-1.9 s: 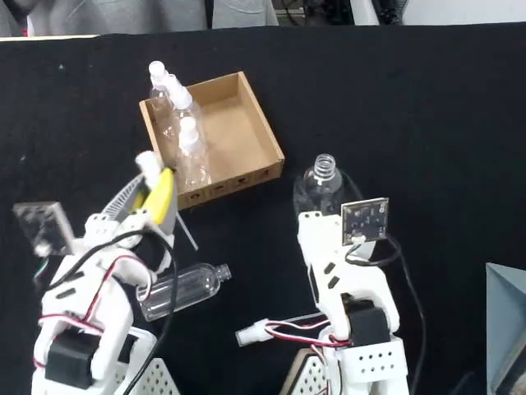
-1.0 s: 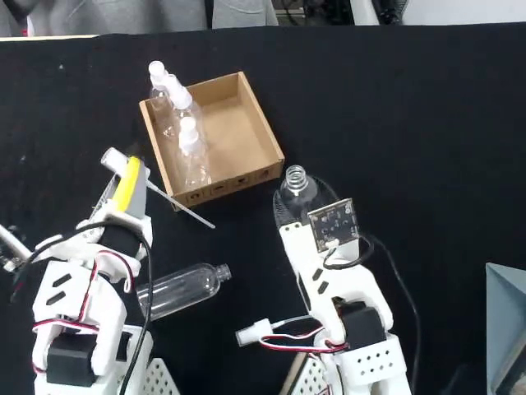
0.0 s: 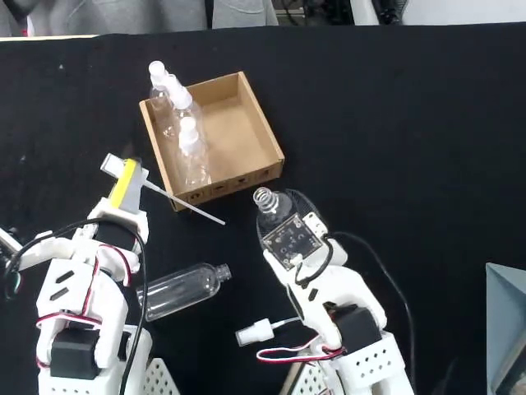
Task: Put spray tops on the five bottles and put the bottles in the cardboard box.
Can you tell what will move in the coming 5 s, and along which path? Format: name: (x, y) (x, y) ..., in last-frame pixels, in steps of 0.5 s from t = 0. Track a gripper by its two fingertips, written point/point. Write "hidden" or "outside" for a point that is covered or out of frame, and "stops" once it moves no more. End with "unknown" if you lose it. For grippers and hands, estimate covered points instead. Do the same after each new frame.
white spray top: (137, 175) (142, 172) (146, 170) (151, 168) (156, 167) (158, 167) (153, 166) (156, 167) (162, 168) (166, 170) (175, 174)
clear plastic bottle: (281, 218) (277, 223) (273, 228) stops
left gripper: (128, 169)/(134, 159) (133, 166)/(139, 155) (138, 162)/(144, 152) (143, 160)/(150, 150) (147, 160)/(156, 150) (149, 160)/(157, 149) (144, 159)/(153, 148) (147, 160)/(156, 149) (153, 161)/(163, 150) (157, 163)/(167, 152) (166, 167)/(177, 156)
right gripper: (261, 211)/(289, 190) (258, 216)/(284, 195) (255, 221)/(278, 200) (253, 224)/(275, 202) stops

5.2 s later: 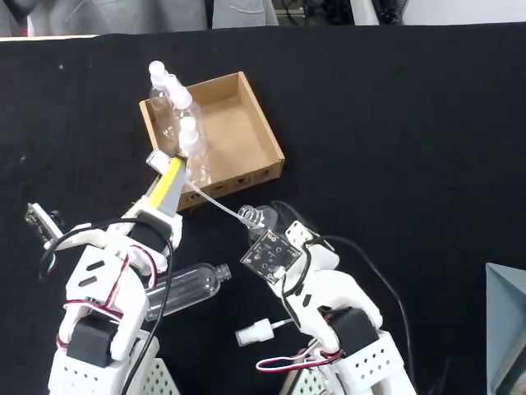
white spray top: (178, 175) (188, 182) (203, 190) (212, 194) (216, 196) (220, 198) (231, 208) (234, 209) (240, 210) stops
left gripper: (169, 169)/(181, 158) (178, 175)/(191, 164) (194, 184)/(209, 173) (203, 189)/(219, 179) (206, 191)/(224, 183) (208, 194)/(228, 186) (212, 196)/(246, 187) (202, 192)/(237, 178) (214, 191)/(251, 180) (222, 192)/(261, 185) (206, 187)/(244, 174)

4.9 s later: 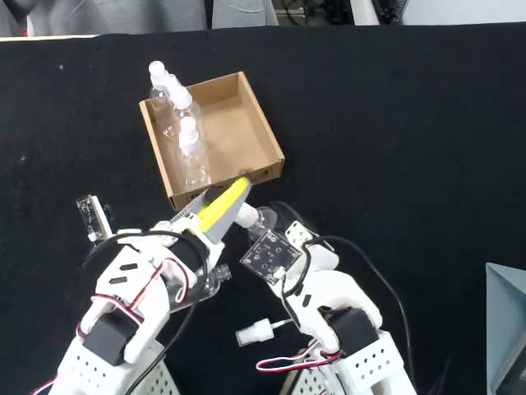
white spray top: (241, 211) (242, 207) (244, 205) (248, 205) (254, 211) (260, 220) (263, 222) (257, 219) (253, 215) (256, 209) (279, 193)
clear plastic bottle: (271, 230) (272, 229) (272, 228) (272, 228) (272, 228) (272, 228) (272, 228) (272, 228) (272, 228) (275, 226) (296, 214)
left gripper: (211, 188)/(249, 177) (186, 180)/(222, 164) (171, 175)/(206, 157) (195, 182)/(234, 176) (204, 186)/(244, 183) (208, 199)/(251, 195) (212, 200)/(255, 197) (204, 196)/(246, 191) (198, 197)/(239, 191) (184, 198)/(225, 188) (154, 192)/(197, 174)
right gripper: (253, 224)/(274, 202) (251, 223)/(274, 201) (249, 222)/(275, 199) (249, 221)/(275, 197) (249, 221)/(275, 197) (249, 221)/(275, 197) (249, 221)/(275, 197) (249, 221)/(275, 197) (249, 221)/(275, 197) (253, 219)/(279, 196) (271, 204)/(304, 181)

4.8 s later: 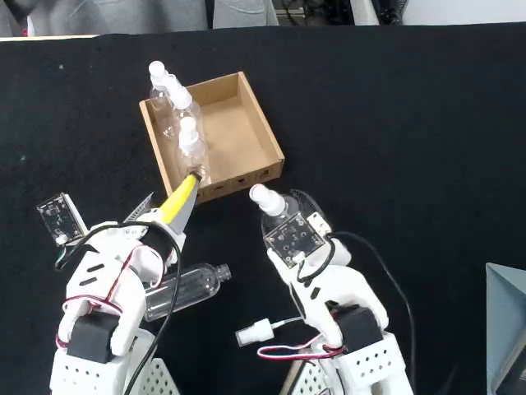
white spray top: (269, 201) (294, 182) (293, 170) (278, 135) (261, 106) (253, 80) (246, 66) (236, 69) (234, 79) (238, 91) (242, 102)
clear plastic bottle: (285, 220) (313, 206) (314, 194) (290, 162) (269, 135) (256, 114) (247, 102) (237, 104) (236, 113) (239, 123) (243, 133)
left gripper: (154, 192)/(197, 174) (154, 192)/(197, 174) (155, 189)/(198, 171) (111, 180)/(147, 155) (102, 179)/(137, 151) stops
right gripper: (264, 212)/(293, 190) (283, 192)/(320, 166) (280, 179)/(320, 152) (260, 150)/(297, 127) (243, 122)/(279, 101) (232, 101)/(269, 89) (223, 92)/(261, 84) (215, 94)/(253, 86) (213, 102)/(253, 93) (215, 109)/(258, 99) (217, 116)/(263, 105)

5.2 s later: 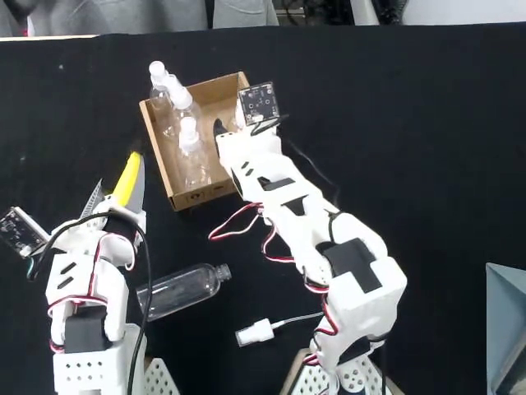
right gripper: (218, 119)/(265, 108) (220, 125)/(267, 113) (222, 129)/(269, 116) (225, 129)/(271, 116) (236, 138)/(279, 121) (244, 137)/(287, 121) (246, 149)/(285, 129) (247, 164)/(281, 140) (244, 168)/(274, 143) (241, 162)/(269, 138) (241, 160)/(269, 135)

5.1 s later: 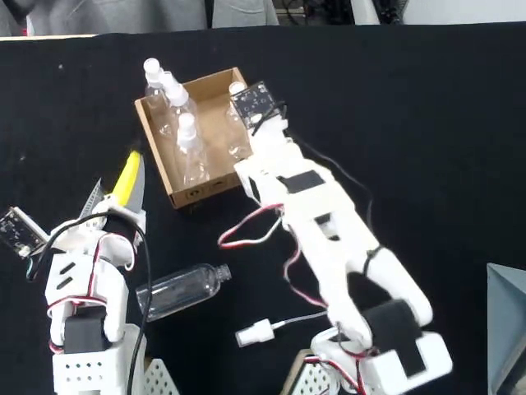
white spray top: (238, 100) (238, 100) (238, 100) (238, 96) (238, 91) (233, 78) (231, 70) stops
clear plastic bottle: (239, 132) (239, 132) (239, 132) (239, 128) (238, 122) (236, 110) (234, 104) stops
left gripper: (101, 178)/(137, 151) (97, 171)/(133, 147) (95, 176)/(132, 152) (93, 181)/(129, 156) (87, 182)/(123, 156) (87, 182)/(123, 156) (86, 182)/(122, 156) (84, 182)/(119, 156) (82, 183)/(116, 156) stops
right gripper: (241, 160)/(270, 135) (242, 158)/(273, 134) (240, 156)/(270, 133) (237, 150)/(265, 128) (235, 143)/(261, 122) (232, 133)/(258, 113) (232, 127)/(257, 107) (232, 124)/(259, 104) (241, 132)/(270, 111) (253, 146)/(284, 123) (266, 165)/(299, 140)

